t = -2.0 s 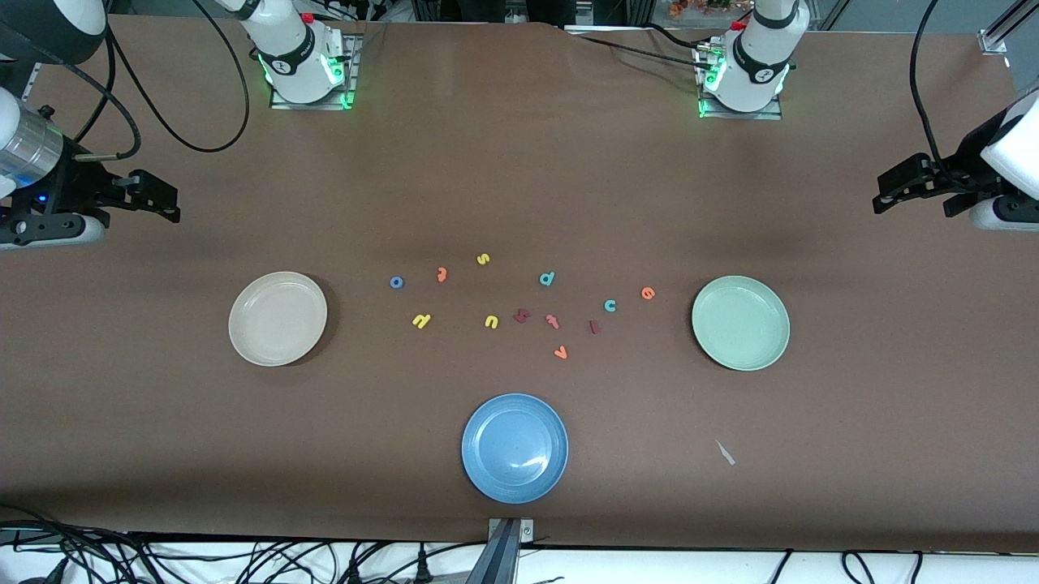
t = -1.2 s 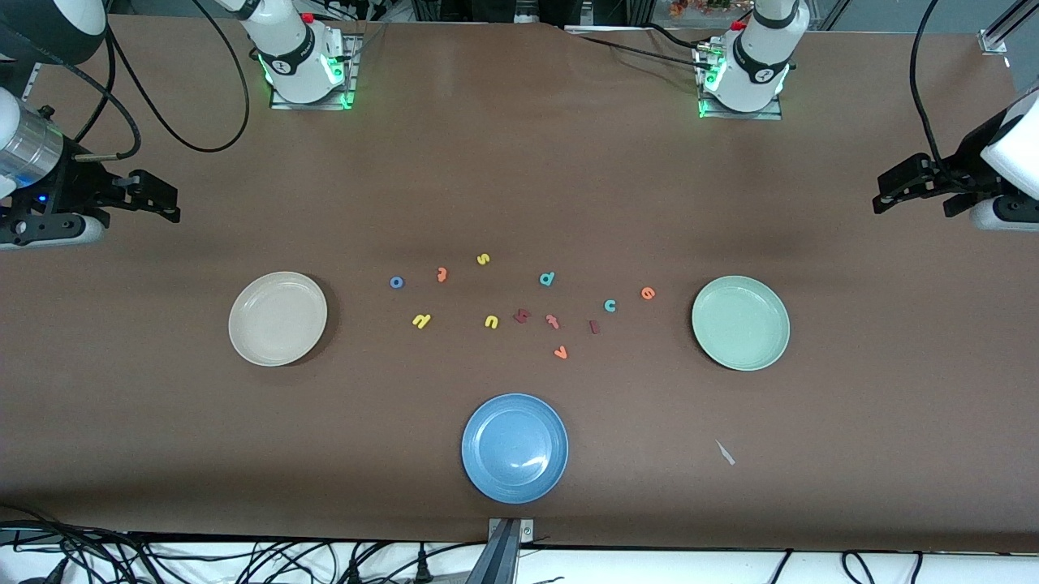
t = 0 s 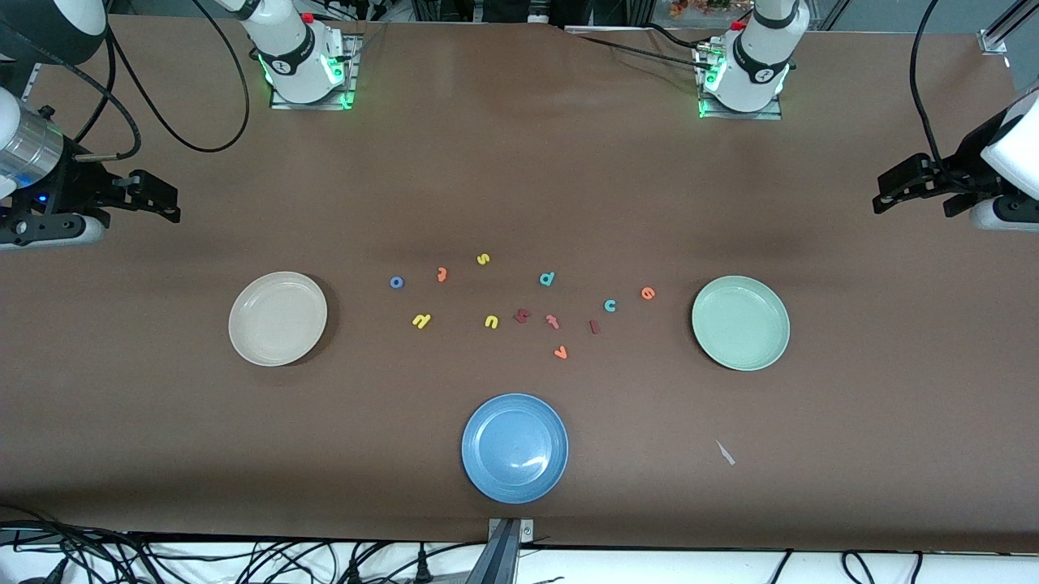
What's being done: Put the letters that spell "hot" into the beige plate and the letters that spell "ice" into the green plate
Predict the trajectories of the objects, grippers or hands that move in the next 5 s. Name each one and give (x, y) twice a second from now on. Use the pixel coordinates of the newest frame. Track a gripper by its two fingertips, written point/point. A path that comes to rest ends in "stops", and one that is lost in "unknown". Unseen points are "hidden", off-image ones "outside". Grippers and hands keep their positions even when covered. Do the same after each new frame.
yellow letter h: (420, 321) (420, 321) (420, 321) (420, 321) hidden hidden hidden hidden hidden hidden (308, 334)
robot's left gripper: (877, 206)/(942, 209) (861, 213)/(925, 217) (776, 258)/(832, 265) (715, 317)/(765, 317) (664, 322)/(710, 323) (619, 318)/(663, 314) (579, 336)/(618, 331) (589, 336)/(606, 336) (589, 330)/(606, 330) (586, 325)/(600, 324) (591, 325)/(595, 325)
robot's right gripper: (112, 221)/(175, 217) (192, 239)/(250, 228) (318, 274)/(368, 267) (409, 296)/(452, 306) (412, 311)/(449, 329) (402, 317)/(436, 337) (410, 315)/(436, 330) (419, 321)/(429, 326) (392, 315)/(404, 317) (299, 316)/(312, 314) (281, 322)/(300, 317)

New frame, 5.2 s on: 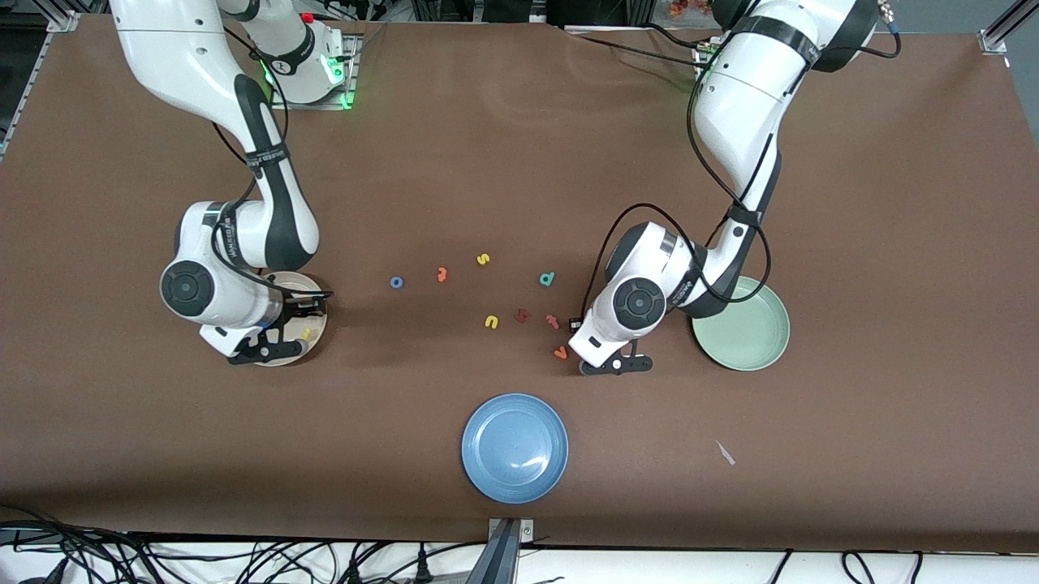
robot's left gripper: (594, 327)/(597, 327) (662, 347)/(666, 347) (730, 337)/(734, 338) (732, 324)/(738, 326) (718, 323)/(747, 332) (693, 316)/(736, 329) (632, 304)/(675, 302) (634, 295)/(658, 287) (639, 291)/(652, 287) (641, 293)/(651, 289) (684, 298)/(695, 293)
robot's right gripper: (288, 315)/(319, 311) (346, 297)/(387, 304) (368, 284)/(407, 290) (378, 275)/(414, 280) (382, 277)/(411, 281) (383, 280)/(407, 283) (386, 281)/(404, 284) (388, 283)/(402, 285) (389, 284)/(400, 285) (378, 289)/(391, 290) (297, 307)/(310, 304)

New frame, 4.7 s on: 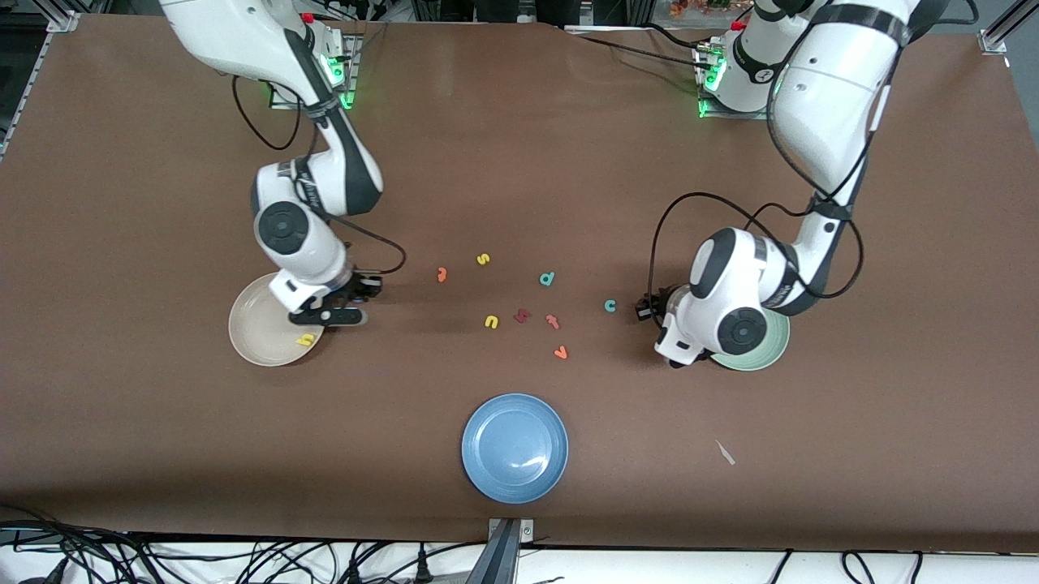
robot's left gripper: (647, 296)/(657, 292) (710, 299)/(721, 295) (737, 300)/(749, 297) (722, 303)/(750, 296) (670, 299)/(713, 293) (593, 302)/(635, 295) (598, 314)/(627, 309) (596, 306)/(621, 302) (599, 307)/(620, 303) (603, 307)/(616, 305) (609, 312)/(618, 311)
robot's right gripper: (353, 297)/(365, 297) (284, 308)/(297, 304) (294, 306)/(331, 298) (372, 278)/(414, 279) (411, 267)/(450, 272) (423, 268)/(458, 275) (430, 270)/(455, 274) (440, 274)/(448, 275) (401, 289)/(410, 289) (318, 309)/(327, 307) (277, 318)/(300, 314)

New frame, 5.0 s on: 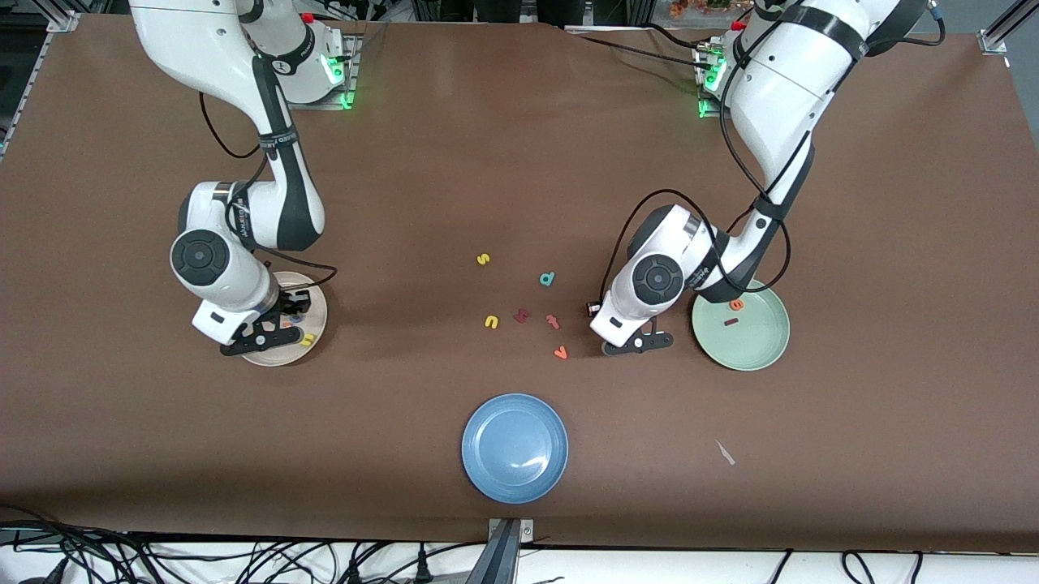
robot's left gripper: (608, 311)/(617, 310) (660, 326)/(670, 325) (723, 335)/(733, 337) (736, 346)/(746, 348) (726, 348)/(755, 354) (752, 330)/(804, 341) (805, 280)/(870, 295) (854, 235)/(922, 255) (862, 187)/(930, 205) (874, 184)/(943, 201) (880, 182)/(951, 200)
robot's right gripper: (276, 318)/(295, 314) (327, 302)/(373, 300) (349, 291)/(395, 288) (349, 288)/(395, 284) (276, 296)/(325, 297) (182, 244)/(243, 246) (165, 234)/(227, 239) (136, 226)/(195, 234) (111, 206)/(170, 216) (101, 207)/(163, 214) (103, 211)/(166, 213)

